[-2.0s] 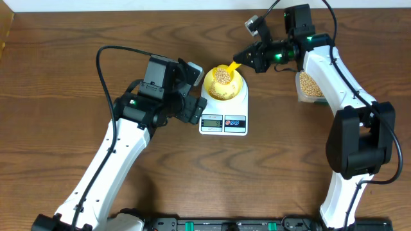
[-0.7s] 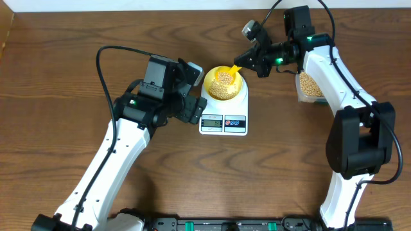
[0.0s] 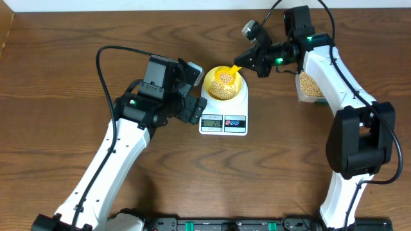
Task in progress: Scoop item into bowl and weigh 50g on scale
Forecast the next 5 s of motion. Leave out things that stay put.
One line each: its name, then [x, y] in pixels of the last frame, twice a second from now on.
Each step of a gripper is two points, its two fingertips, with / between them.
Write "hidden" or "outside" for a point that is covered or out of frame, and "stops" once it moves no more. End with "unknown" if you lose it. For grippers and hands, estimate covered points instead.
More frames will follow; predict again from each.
yellow measuring scoop: [227, 75] [225, 76] [223, 76] [222, 76] [222, 77] [222, 77] [222, 76] [222, 74] [222, 73] [222, 72] [221, 70]
robot's right gripper: [236, 62]/[236, 62] [236, 62]/[236, 62] [232, 64]/[232, 64] [231, 64]/[231, 64] [231, 67]/[231, 67] [231, 68]/[231, 68] [231, 68]/[231, 68] [231, 66]/[231, 66] stops

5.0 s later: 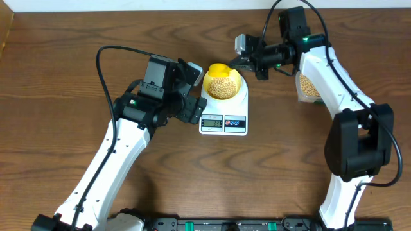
yellow measuring scoop: [221, 70] [221, 65] [221, 62] [221, 58] [225, 25] [266, 15] hidden [333, 70] [332, 73] [331, 78] [323, 81]
robot's right gripper: [230, 65]/[230, 65] [231, 61]/[231, 61] [232, 58]/[232, 58] [232, 57]/[232, 57] [238, 22]/[238, 22] [274, 7]/[274, 7] [319, 18]/[319, 18] [335, 47]/[335, 47] [335, 54]/[335, 54] [336, 61]/[336, 61] [319, 65]/[319, 65]

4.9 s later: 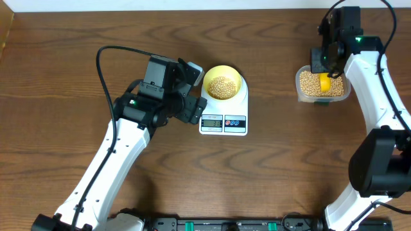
yellow measuring scoop: [325, 80] [318, 81] [319, 78] [323, 76] [327, 75] [329, 72] [329, 67] [312, 61] [286, 55] [259, 57] [236, 63]
robot's right gripper: [321, 63]/[321, 63] [312, 66]/[312, 66] [325, 66]/[325, 66] [336, 71]/[336, 71] [346, 64]/[346, 64] [355, 63]/[355, 63] [355, 59]/[355, 59] [343, 48]/[343, 48] [312, 42]/[312, 42] [278, 44]/[278, 44] [254, 48]/[254, 48]

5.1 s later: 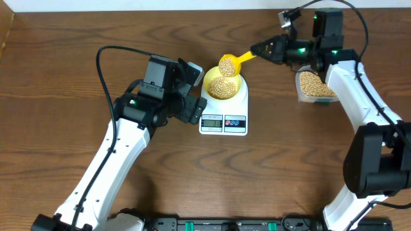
robot's right gripper: [251, 49]/[251, 49] [245, 51]/[245, 51] [241, 52]/[241, 52] [240, 52]/[240, 52] [240, 52]/[240, 52] [240, 52]/[240, 52] [240, 52]/[240, 52] [240, 52]/[240, 52] [240, 52]/[240, 52] [240, 52]/[240, 52] [240, 56]/[240, 56]

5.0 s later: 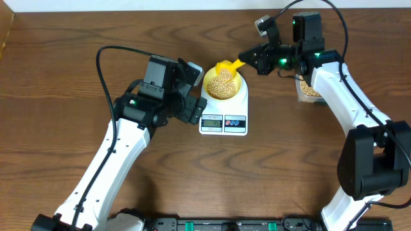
robot's right gripper: [240, 56]/[240, 56] [240, 55]/[240, 55] [240, 54]/[240, 54] [241, 57]/[241, 57] [241, 55]/[241, 55] [240, 55]/[240, 55] [240, 54]/[240, 54] [243, 52]/[243, 52] [243, 57]/[243, 57] [240, 65]/[240, 65] [239, 59]/[239, 59]

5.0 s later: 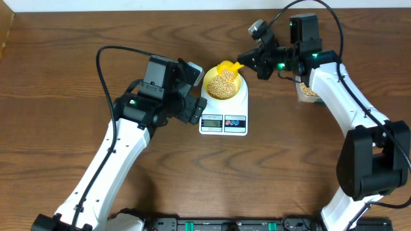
yellow measuring scoop: [229, 70] [229, 70] [229, 71] [229, 69] [228, 67] [227, 67] [226, 68] [228, 61] [252, 44] [293, 36] [315, 38]
robot's right gripper: [239, 59]/[239, 59] [240, 58]/[240, 58] [239, 59]/[239, 59] [239, 57]/[239, 57] [239, 56]/[239, 56] [238, 56]/[238, 56] [238, 56]/[238, 56] [239, 49]/[239, 49] [276, 29]/[276, 29] [324, 25]/[324, 25] [351, 36]/[351, 36]

